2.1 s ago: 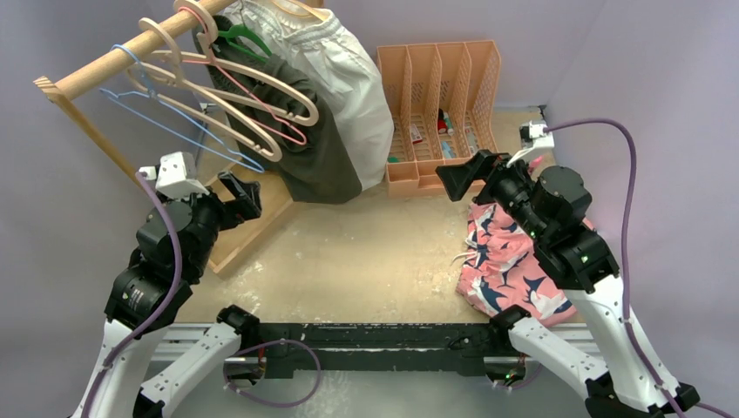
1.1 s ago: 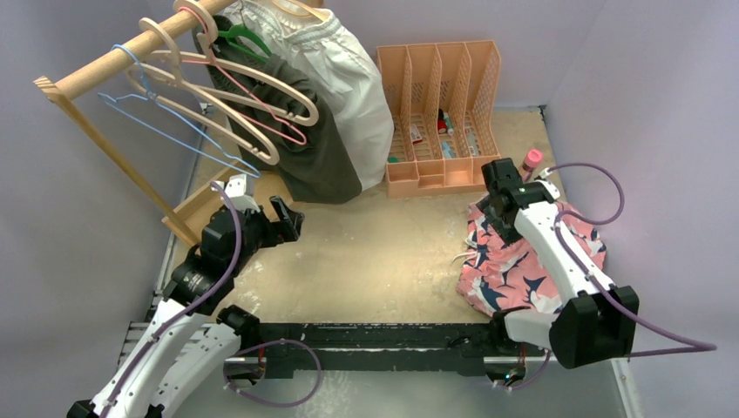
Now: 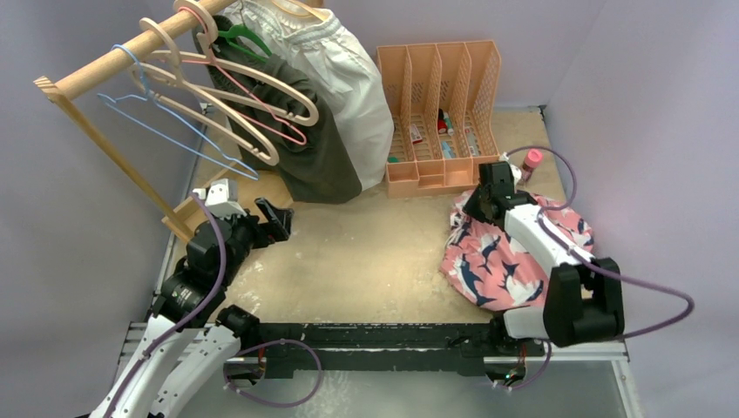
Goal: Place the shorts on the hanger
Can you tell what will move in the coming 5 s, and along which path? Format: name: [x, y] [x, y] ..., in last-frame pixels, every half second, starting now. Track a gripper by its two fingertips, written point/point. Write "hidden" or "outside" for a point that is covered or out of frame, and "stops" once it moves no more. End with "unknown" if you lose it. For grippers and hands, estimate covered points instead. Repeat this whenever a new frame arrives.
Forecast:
pink shark-print shorts: [512, 252] [446, 247] [419, 244] [417, 242] [414, 243] [411, 246] [407, 249] [401, 251] stops
robot's left gripper: [257, 215]/[290, 210] [288, 209]/[314, 213] [327, 217]/[344, 224] [350, 221]/[365, 228] [350, 223]/[368, 229] [345, 214]/[361, 217] [343, 216]/[344, 216] [335, 209]/[336, 208] [328, 207]/[330, 207] [326, 206]/[327, 206] [319, 208]/[320, 207]
robot's right gripper: [467, 211]/[468, 211] [411, 207]/[412, 207] [395, 204]/[395, 204] [390, 203]/[390, 203] [388, 201]/[389, 201] [383, 207]/[384, 207] [361, 218]/[369, 218] [362, 237]/[378, 237] [348, 265]/[363, 264] [337, 271]/[351, 270] [367, 279]/[368, 278]

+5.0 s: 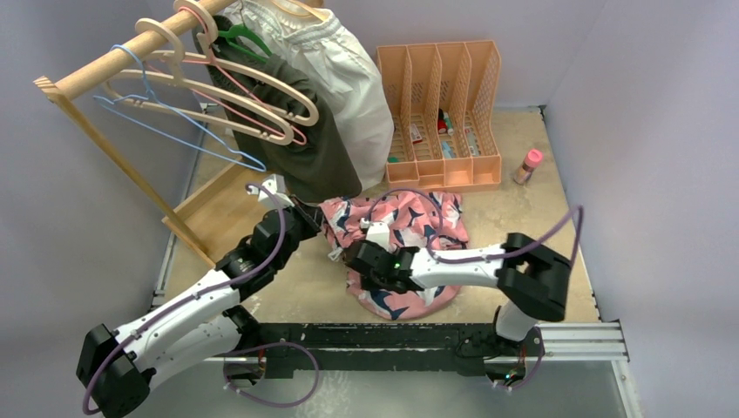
pink shark-print shorts: [400, 252] [367, 243] [348, 255] [345, 261] [345, 261] [345, 261] [345, 261] [366, 250] [390, 241] stops
robot's left gripper: [320, 208]/[321, 207] [304, 194]/[306, 194] [293, 203]/[295, 203] [306, 224]/[308, 224] [309, 219]/[310, 218] [309, 218]/[310, 218] [311, 219]/[312, 219] [315, 208]/[316, 208] [313, 211]/[317, 211] [273, 204]/[293, 198] [218, 171]/[246, 159]
robot's right gripper: [364, 279]/[366, 279] [356, 259]/[357, 259] [377, 228]/[378, 228] [395, 225]/[407, 223] [376, 230]/[397, 230] [389, 236]/[405, 237] [390, 239]/[400, 239] [422, 199]/[423, 199] [425, 207]/[426, 207] [417, 210]/[418, 210] [412, 209]/[412, 209]

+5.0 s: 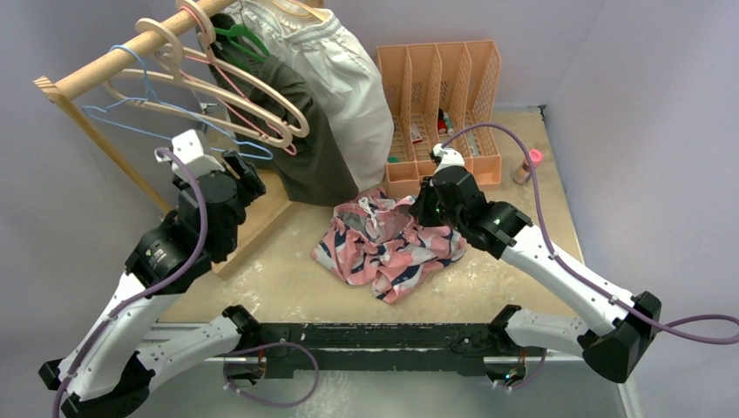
blue wire hanger: [169, 118] [168, 118] [163, 120] [165, 118] [165, 117] [167, 107] [165, 109] [152, 124] [122, 141] [119, 150] [145, 137]
robot's left gripper: [224, 177]/[252, 165] [211, 145]/[243, 131] [200, 139]/[220, 129] [205, 145]/[212, 142] [201, 149]/[206, 146] [187, 137]/[189, 136] [188, 139]/[191, 138] [181, 181]/[183, 181] [143, 200]/[144, 199] [144, 208]/[145, 208] [152, 221]/[153, 222]

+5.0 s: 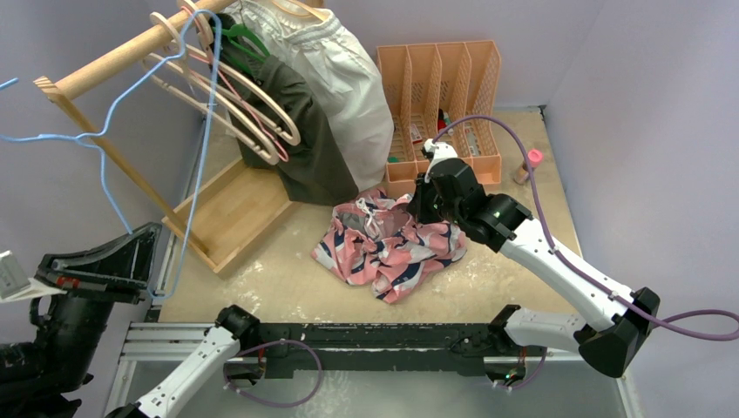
pink shark-print shorts: [388, 245] [389, 245] [395, 239] [403, 236] [403, 237] [403, 237] [402, 238] [400, 237] [402, 232] stops
blue wire hanger: [144, 136] [159, 149] [299, 191] [344, 224] [355, 220] [358, 212] [363, 214] [367, 205] [371, 203] stops
robot's left gripper: [152, 221]/[154, 221] [157, 235]/[159, 236] [259, 239]/[260, 240] [296, 250]/[297, 252] [302, 239]/[303, 241] [302, 231]/[303, 233] [306, 234]/[307, 236] [318, 222]/[318, 224] [325, 214]/[326, 216] [330, 216]/[331, 218] [331, 218]/[332, 220]
robot's right gripper: [410, 207]/[410, 207] [413, 205]/[413, 204] [432, 184]/[433, 184] [441, 179]/[441, 179] [437, 186]/[437, 186] [444, 189]/[444, 189] [441, 189]/[441, 189] [422, 190]/[422, 190] [403, 185]/[404, 185] [373, 187]/[374, 186] [383, 189]/[392, 174]

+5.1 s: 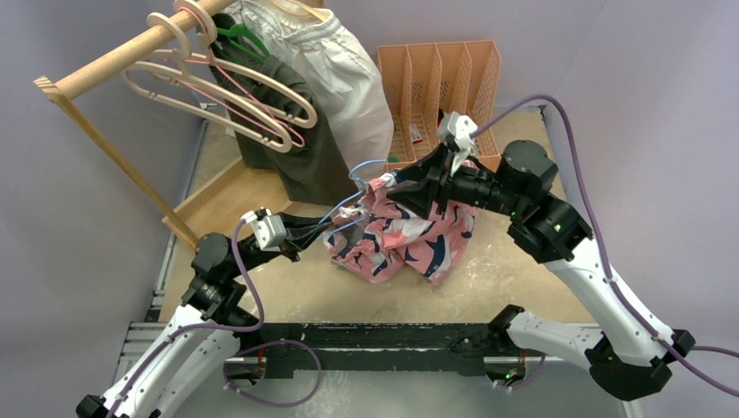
pink shark-print shorts: [402, 229] [406, 233] [409, 239] [414, 243] [420, 243] [423, 242] [423, 243] [423, 245] [421, 251] [420, 253] [406, 249]
blue wire hanger: [374, 206] [376, 210] [376, 212] [379, 217] [383, 198] [391, 181] [390, 180] [391, 184] [400, 203] [401, 209] [386, 199]
robot's left gripper: [332, 218]/[332, 220] [335, 223]/[336, 225] [336, 224]/[336, 226] [323, 197]/[335, 216] [293, 173]/[312, 183] [308, 197]/[319, 196] [327, 209]/[338, 205] [330, 210]/[331, 209] [320, 197]/[321, 197] [313, 188]/[314, 188] [322, 187]/[322, 186]
robot's right gripper: [387, 192]/[396, 172] [384, 204]/[390, 172] [376, 210]/[376, 194] [382, 212]/[382, 211] [399, 194]/[400, 192] [408, 178]/[409, 177] [405, 178]/[406, 177] [403, 186]/[404, 184] [417, 205]/[418, 203] [422, 213]/[423, 212] [398, 196]/[399, 195]

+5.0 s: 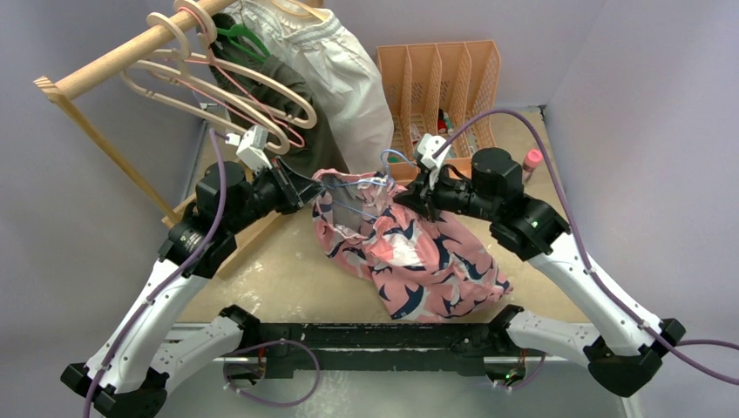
pink shark-print shorts: [406, 249] [395, 249] [389, 254] [388, 258] [387, 263] [385, 262] [383, 259] [383, 255] [372, 253] stops
blue wire hanger: [386, 199] [374, 203] [368, 211] [366, 215] [357, 222] [356, 223] [362, 217] [355, 215] [350, 215] [350, 221] [346, 226]
robot's left gripper: [323, 185]/[324, 185] [331, 187]/[336, 187] [333, 197]/[342, 204] [315, 191]/[329, 206] [328, 209]/[334, 230] [297, 200]/[312, 213] [282, 211]/[299, 219] [314, 187]/[315, 187] [323, 193]/[332, 199] [326, 194]/[336, 212] [335, 200]/[340, 224]
robot's right gripper: [395, 195]/[396, 194] [380, 201]/[380, 200] [376, 212]/[376, 210] [376, 208]/[377, 207] [365, 222]/[365, 221] [370, 215]/[370, 214] [372, 207]/[372, 205] [363, 208]/[364, 207] [360, 211]/[360, 210] [360, 216]/[360, 215] [354, 223]/[354, 222]

